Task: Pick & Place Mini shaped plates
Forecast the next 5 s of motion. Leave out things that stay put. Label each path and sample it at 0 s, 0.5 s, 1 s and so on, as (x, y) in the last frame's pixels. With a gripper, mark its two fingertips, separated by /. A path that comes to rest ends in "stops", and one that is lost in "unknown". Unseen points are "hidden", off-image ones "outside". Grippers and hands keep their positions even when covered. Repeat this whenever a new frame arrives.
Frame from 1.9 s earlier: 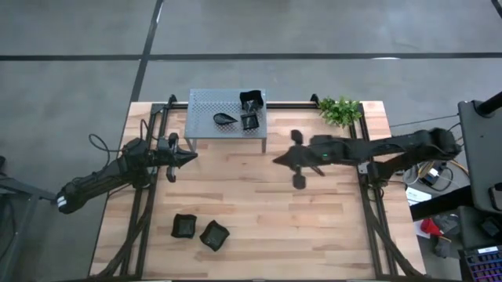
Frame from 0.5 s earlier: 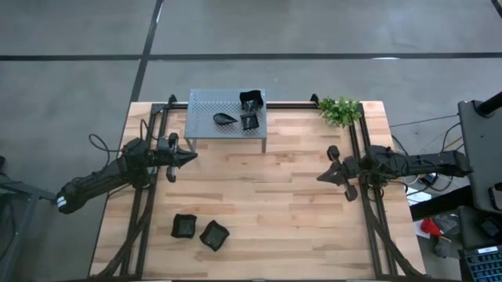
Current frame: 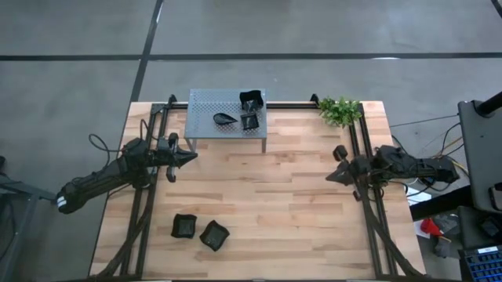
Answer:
robot's left gripper: (197, 155)/(197, 155) (195, 149)/(195, 149) (194, 149)/(194, 149) (201, 163)/(201, 163) (205, 186)/(205, 186) (211, 214)/(211, 216) (222, 229)/(221, 237) (218, 243)/(217, 250) (211, 246)/(210, 252) (212, 246)/(210, 251) (212, 243)/(211, 248)

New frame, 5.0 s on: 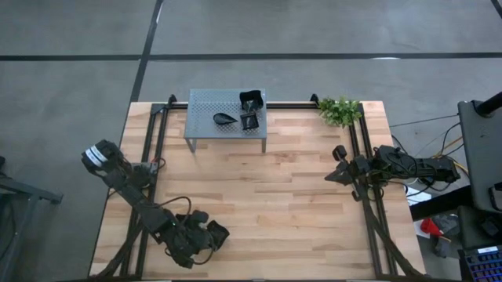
black square mini plate: (214, 236) (214, 235) (214, 235) (213, 234) (216, 227) (229, 197) (238, 152) (240, 110) (244, 93) (249, 90) (250, 93)
robot's left gripper: (212, 243)/(211, 248) (212, 243)/(210, 248) (211, 242)/(210, 247) (212, 244)/(211, 247) (215, 243)/(215, 243) (230, 209)/(230, 209) (240, 161)/(240, 161) (241, 116)/(241, 116) (248, 97)/(248, 97) (248, 93)/(248, 93) (250, 97)/(250, 97)

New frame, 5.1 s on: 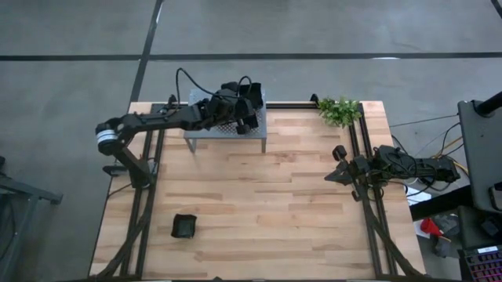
robot's left gripper: (249, 98)/(249, 98) (249, 98)/(249, 98) (248, 97)/(248, 99) (246, 95)/(248, 100) (237, 124)/(238, 130) (221, 170)/(221, 176) (205, 211)/(204, 218) (194, 236)/(194, 242) (189, 237)/(189, 243) stops

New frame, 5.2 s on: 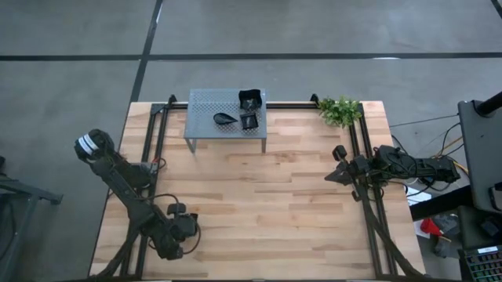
black square mini plate: (186, 225) (207, 192) (223, 151) (233, 107) (245, 86) (248, 90) (247, 93) (247, 93) (247, 93) (250, 99) (250, 99)
robot's left gripper: (191, 237)/(191, 237) (210, 211)/(210, 211) (224, 158)/(224, 158) (240, 117)/(240, 117) (248, 93)/(248, 93) (248, 95)/(248, 95) (247, 97)/(247, 97) (247, 98)/(247, 98) (247, 98)/(247, 98) (245, 94)/(248, 100) (246, 120)/(246, 120)

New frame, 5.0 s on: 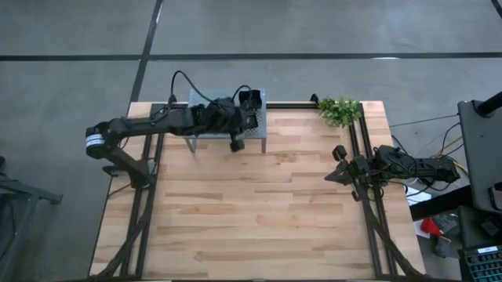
robot's left gripper: (246, 120)/(246, 120) (241, 155)/(241, 155) (212, 166)/(212, 166) (201, 168)/(201, 168) (197, 171)/(197, 171) stops

